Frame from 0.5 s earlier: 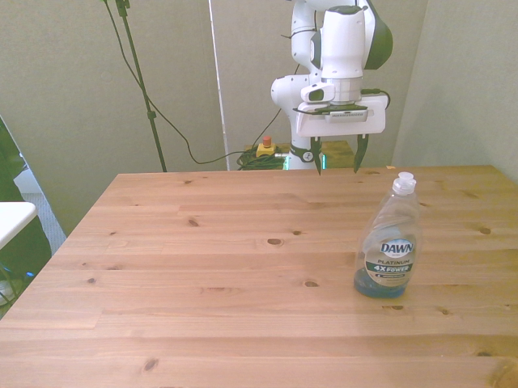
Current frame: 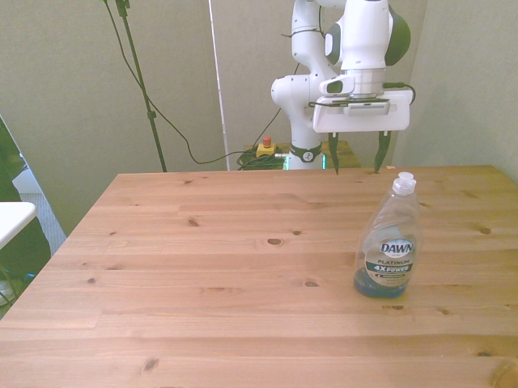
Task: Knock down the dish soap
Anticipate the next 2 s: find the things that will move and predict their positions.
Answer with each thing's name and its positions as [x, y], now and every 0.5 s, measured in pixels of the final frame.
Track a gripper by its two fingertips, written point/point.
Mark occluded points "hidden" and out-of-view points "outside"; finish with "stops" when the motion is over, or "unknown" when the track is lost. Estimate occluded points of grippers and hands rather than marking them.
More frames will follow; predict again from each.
clear Dawn dish soap bottle: [389, 241] [389, 241] [389, 241] [393, 255] [407, 311]
robot gripper: [338, 175]/[376, 173] [353, 190]/[379, 189] [369, 206]/[383, 205] [381, 228]/[386, 228] [380, 266]/[384, 266]

